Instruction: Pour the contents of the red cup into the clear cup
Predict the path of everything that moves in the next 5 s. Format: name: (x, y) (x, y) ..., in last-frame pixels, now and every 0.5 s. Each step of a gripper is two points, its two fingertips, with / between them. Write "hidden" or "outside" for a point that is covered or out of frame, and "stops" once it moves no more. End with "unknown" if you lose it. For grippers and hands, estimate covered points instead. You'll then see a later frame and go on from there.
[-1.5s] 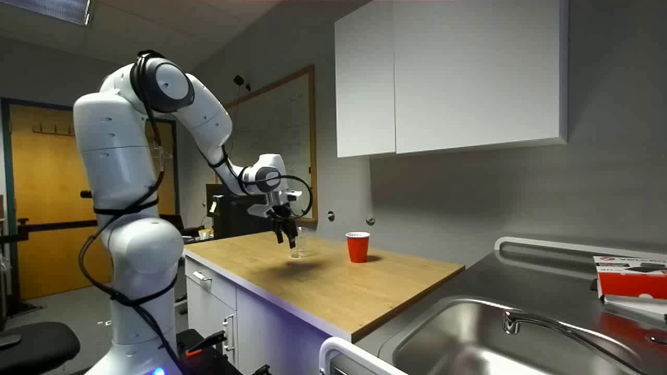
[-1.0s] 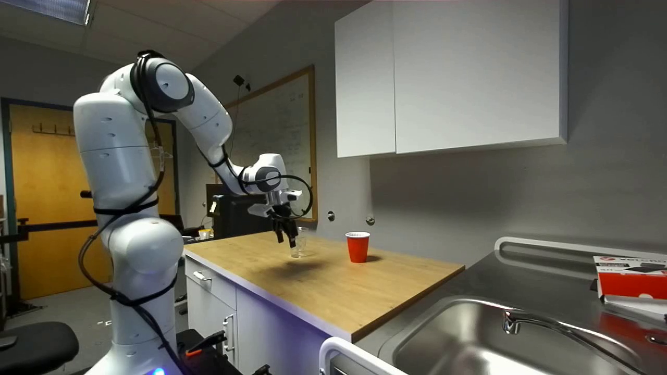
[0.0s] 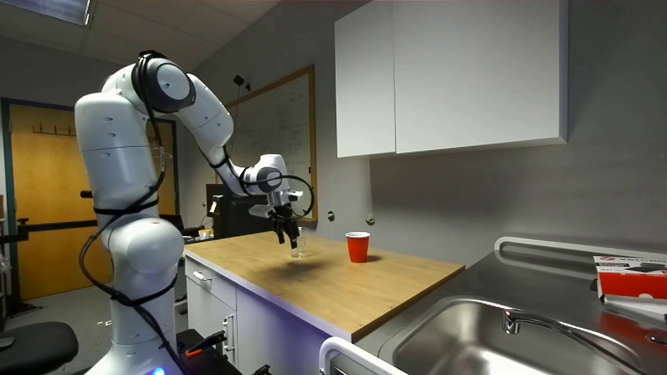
gripper: (295, 247)/(283, 244) (310, 232)/(298, 230) (333, 208)/(321, 208) (355, 208)/(343, 207) (369, 226)/(358, 224) (373, 236)/(363, 233) (374, 248)/(366, 244) (370, 248)/(368, 247) (363, 244)/(362, 244) (350, 238)/(349, 238) (338, 227)/(337, 228)

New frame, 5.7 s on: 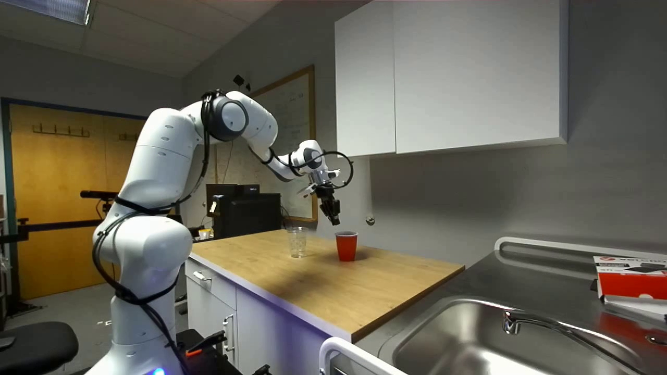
red plastic cup: (347, 246) (347, 246) (347, 246) (347, 246) (347, 247) (348, 247) (344, 245) (333, 238) (325, 230) (319, 229) (311, 225)
gripper: (339, 224)/(336, 224) (353, 223)/(345, 224) (362, 234)/(353, 231) (357, 246)/(351, 243) (355, 247)/(354, 246) (354, 246)/(354, 245) (350, 245)/(350, 244) (339, 236)/(339, 236) (331, 225)/(331, 225) (325, 226)/(325, 226) (315, 218)/(315, 218)

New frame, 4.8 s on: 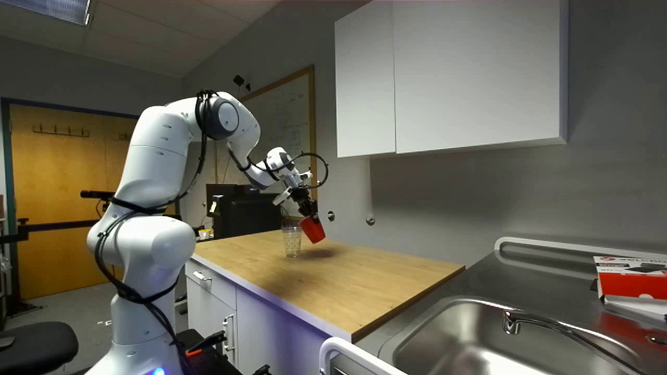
red plastic cup: (313, 229) (309, 218) (311, 216) (311, 215) (309, 213) (307, 211) (306, 210) (305, 209) (299, 207) (300, 203) (305, 199)
gripper: (318, 223)/(318, 223) (314, 210)/(313, 211) (315, 206)/(315, 206) (313, 207)/(313, 208) (308, 205)/(308, 206) (306, 199)/(306, 200) (307, 197)/(307, 198) (304, 197)/(305, 199) (297, 197)/(297, 198) (297, 193)/(298, 194) (301, 190)/(301, 191)

